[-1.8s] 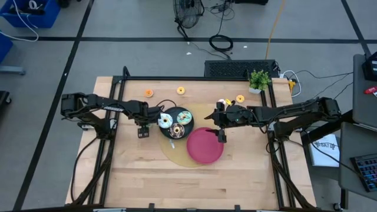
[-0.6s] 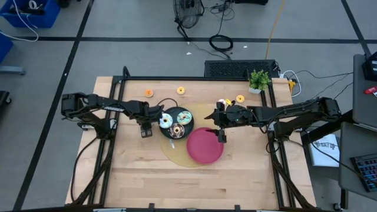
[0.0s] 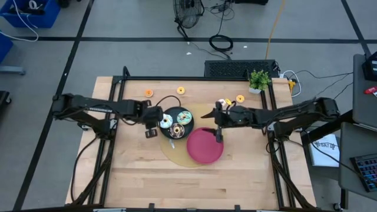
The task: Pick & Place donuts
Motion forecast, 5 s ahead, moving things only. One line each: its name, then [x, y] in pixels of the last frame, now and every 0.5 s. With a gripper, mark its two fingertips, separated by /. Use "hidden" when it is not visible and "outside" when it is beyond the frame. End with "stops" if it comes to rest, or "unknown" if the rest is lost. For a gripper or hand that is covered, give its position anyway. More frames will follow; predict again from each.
robot's left gripper: [156, 119]/[156, 122] [173, 120]/[173, 123] [177, 123]/[177, 126] [177, 126]/[177, 129] [177, 126]/[177, 129] [180, 129]/[180, 132] [178, 128]/[178, 131] stops
robot's right gripper: [201, 128]/[201, 117] [190, 132]/[191, 122] [184, 133]/[184, 123] [181, 132]/[181, 121] [181, 134]/[181, 123] [178, 135]/[178, 125] stops

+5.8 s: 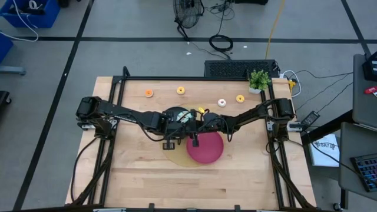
small green donut: hidden hidden hidden hidden [196, 141] [204, 147] [213, 154] stops
robot's left gripper: [174, 129]/[175, 132] [177, 129]/[177, 132] [177, 129]/[177, 132] [181, 124]/[182, 132] [182, 115]/[184, 130] [175, 108]/[180, 123] [177, 107]/[181, 122] [177, 107]/[181, 122] [176, 108]/[180, 122] [165, 103]/[172, 115] [145, 93]/[156, 100]
robot's right gripper: [178, 132]/[178, 126] [178, 132]/[178, 126] [178, 130]/[178, 128] [178, 130]/[178, 129] [187, 133]/[187, 132] [212, 148]/[212, 148] [215, 152]/[215, 152] [215, 155]/[214, 152] [214, 158]/[212, 148] [215, 152]/[212, 141] [218, 149]/[215, 137]

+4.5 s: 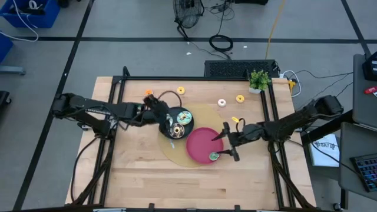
robot's left gripper: [165, 103]/[172, 115] [145, 93]/[156, 100] [143, 91]/[154, 95] [143, 91]/[153, 97] [144, 93]/[153, 98] [146, 94]/[151, 97] [151, 94]/[152, 96] [170, 104]/[170, 105] [183, 119]/[183, 121] [181, 126]/[181, 127] [180, 126]/[181, 127]
robot's right gripper: [215, 152]/[212, 141] [218, 149]/[215, 137] [218, 149]/[215, 137] [218, 149]/[215, 137] [218, 149]/[215, 137] [218, 149]/[215, 137] [217, 147]/[215, 135] [212, 143]/[211, 132] [196, 138]/[197, 127] [188, 131]/[189, 120] [181, 133]/[182, 122]

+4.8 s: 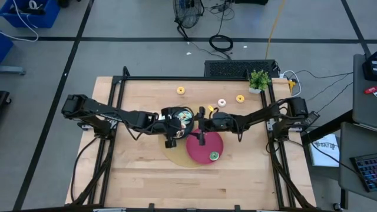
robot's right gripper: [185, 132]/[185, 121] [181, 133]/[181, 123] [180, 131]/[181, 123] [181, 128]/[181, 123] [181, 126]/[181, 126] [184, 127]/[184, 127] [196, 139]/[196, 138] [214, 143]/[214, 142] [216, 147]/[216, 147] [215, 150]/[215, 144] [216, 152]/[215, 142]

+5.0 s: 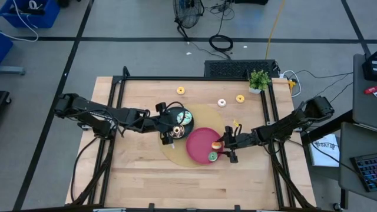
small yellow donut: [181, 91] [181, 91] [181, 91] [181, 91] [181, 91] [182, 90] [182, 90] [182, 90] hidden hidden [206, 128]
robot's left gripper: [178, 120]/[179, 122] [182, 116]/[182, 118] [179, 93]/[180, 94] [175, 85]/[179, 90] [177, 85]/[179, 94] [176, 85]/[179, 94] [180, 86]/[181, 94] [180, 89]/[182, 95] [180, 88]/[181, 92] [190, 96]/[191, 101] [204, 123]/[204, 128]
robot's right gripper: [216, 152]/[215, 142] [218, 148]/[217, 138] [229, 142]/[227, 131] [230, 137]/[229, 127] [230, 138]/[229, 127] [230, 138]/[229, 127] [230, 138]/[229, 127] [230, 138]/[229, 127] [230, 138]/[229, 127] [229, 138]/[228, 128] [221, 134]/[222, 124]

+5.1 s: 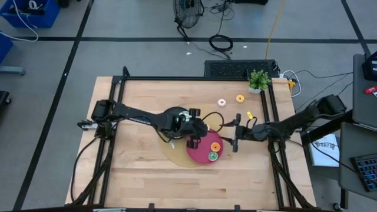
small yellow donut: [206, 128] hidden hidden hidden hidden hidden hidden [207, 137] [207, 137] stops
robot's left gripper: [204, 124]/[204, 129] [204, 126]/[203, 132] [202, 127]/[202, 132] [202, 127]/[201, 132] [202, 128]/[202, 133] [203, 128]/[203, 133] [201, 122]/[202, 132] [204, 118]/[204, 134] [209, 115]/[209, 131] [193, 107]/[196, 122] [190, 110]/[192, 125]
robot's right gripper: [218, 135]/[219, 125] [207, 135]/[209, 125] [203, 137]/[204, 127] [202, 134]/[204, 124] [202, 134]/[203, 127] [203, 132]/[203, 129] [203, 132]/[203, 130] [206, 136]/[206, 134] [209, 137]/[209, 136] [210, 138]/[210, 136] [210, 140]/[211, 132]

